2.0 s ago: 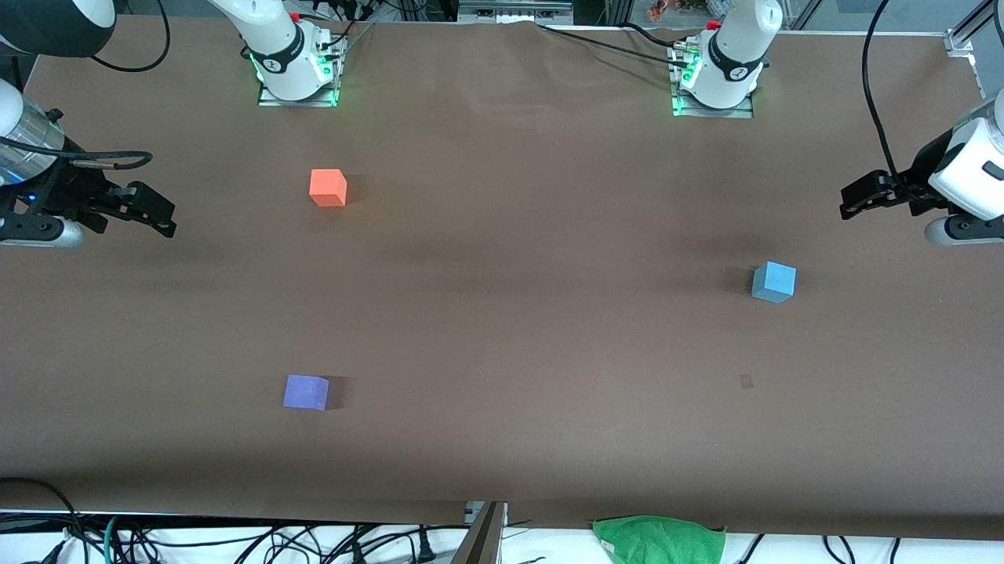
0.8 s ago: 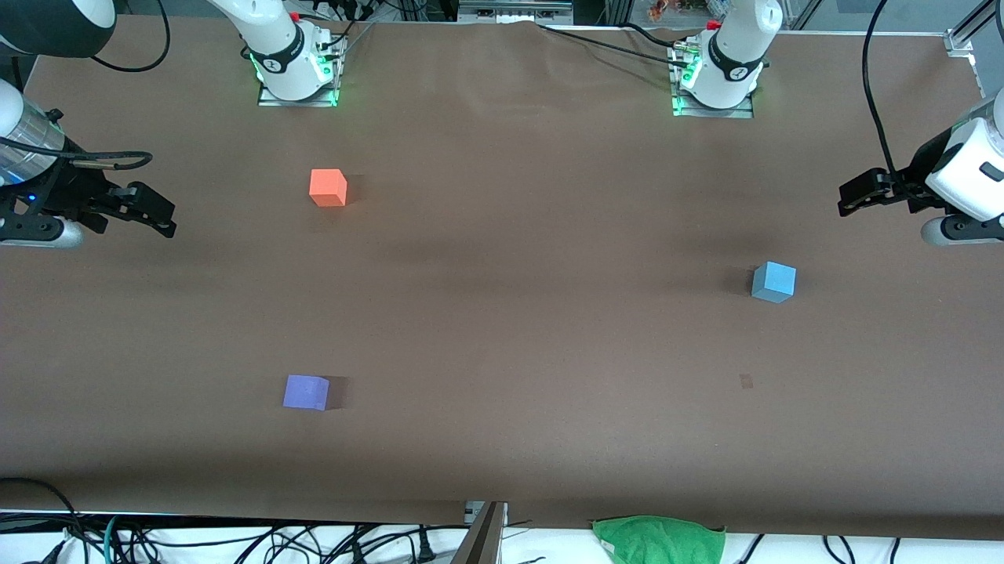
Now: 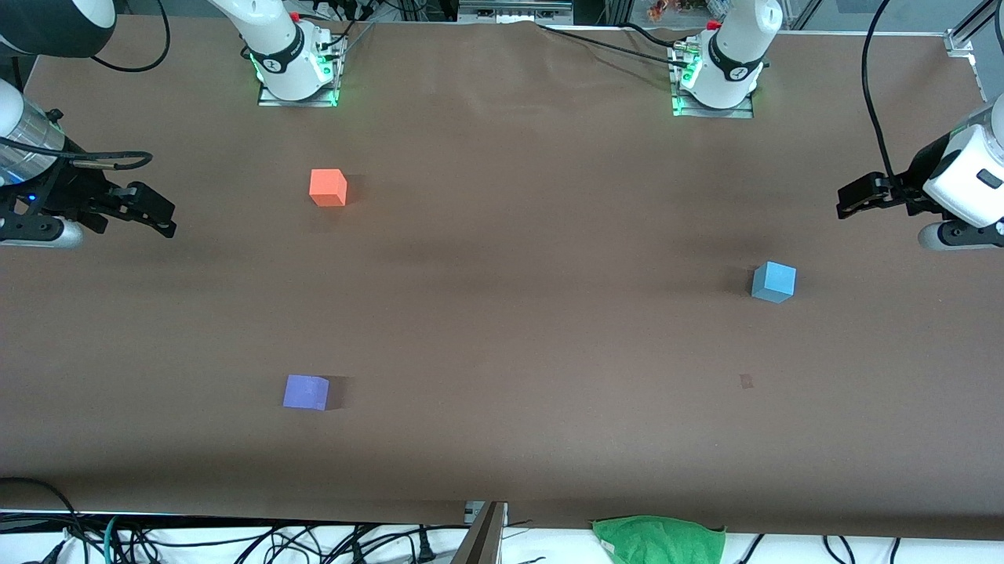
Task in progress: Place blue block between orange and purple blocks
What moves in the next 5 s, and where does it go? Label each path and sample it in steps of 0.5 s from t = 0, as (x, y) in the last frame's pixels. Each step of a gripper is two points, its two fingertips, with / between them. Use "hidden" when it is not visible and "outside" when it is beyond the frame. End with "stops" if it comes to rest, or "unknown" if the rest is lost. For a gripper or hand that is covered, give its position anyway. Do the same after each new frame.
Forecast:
light blue block: (773, 282) (773, 282) (773, 282) (773, 282) (773, 282) (773, 282) (773, 282) (773, 282) (773, 282) (768, 285) (730, 294)
robot's left gripper: (842, 212)/(905, 208) (842, 211)/(905, 208) (835, 223)/(896, 219) (807, 256)/(860, 251) (778, 283)/(825, 284) (768, 278)/(811, 282) (755, 276)/(797, 281) (764, 280)/(803, 294) (756, 272)/(794, 286) (758, 273)/(783, 283) (722, 291)/(746, 300)

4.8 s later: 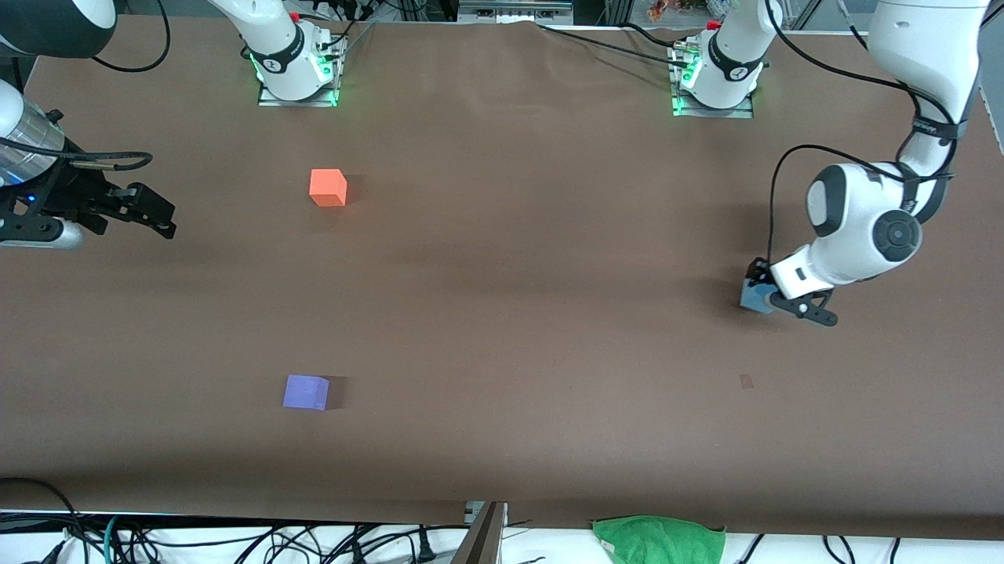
light blue block: (762, 295) (663, 292) hidden hidden hidden (508, 269) (508, 269) (508, 269) (508, 269) (508, 269) hidden
robot's left gripper: (750, 283)/(774, 292) (646, 287)/(672, 293) (539, 269)/(564, 270) (495, 263)/(518, 260) (500, 278)/(542, 271) (606, 282)/(656, 272) (784, 232)/(844, 227) (862, 196)/(923, 189) (826, 195)/(885, 190) (848, 202)/(907, 197) (864, 204)/(926, 198)
robot's right gripper: (107, 228)/(169, 232) (107, 228)/(169, 232) (107, 228)/(169, 232) (102, 232)/(164, 237) (96, 235)/(157, 241) (153, 250)/(210, 252) (344, 267)/(393, 261) (457, 269)/(501, 265) (492, 265)/(534, 260) (493, 266)/(534, 260) (493, 272)/(519, 271)

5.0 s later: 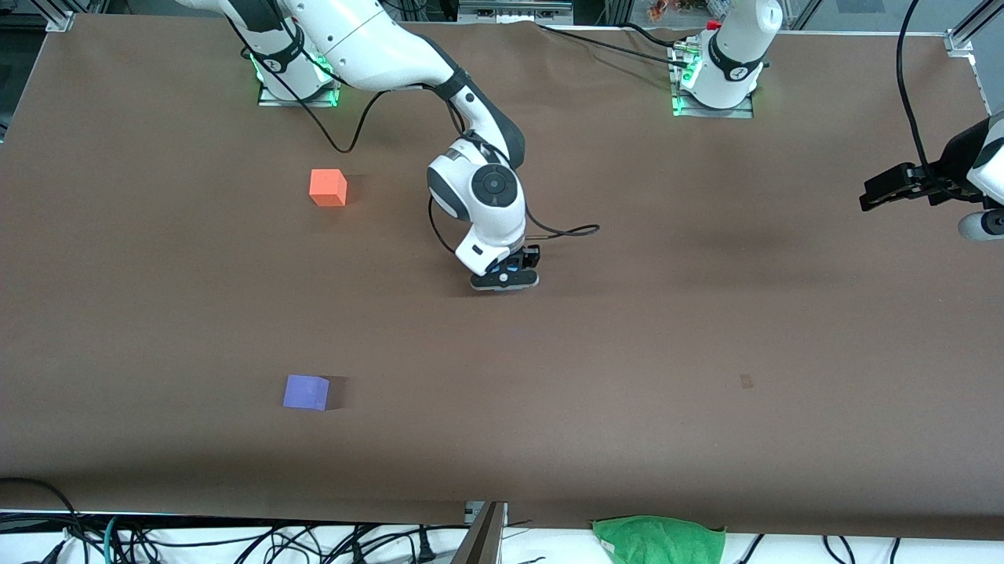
light blue block: hidden (461, 296) (356, 291) (326, 286) stops
robot's right gripper: (493, 272)/(520, 270) (454, 285)/(480, 286) (341, 291)/(366, 289) (306, 283)/(331, 283) (305, 281)/(329, 282) (308, 280)/(332, 281) (305, 280)/(336, 280) (288, 266)/(331, 266) (203, 221)/(257, 218) (139, 195)/(196, 191) (115, 179)/(177, 174)

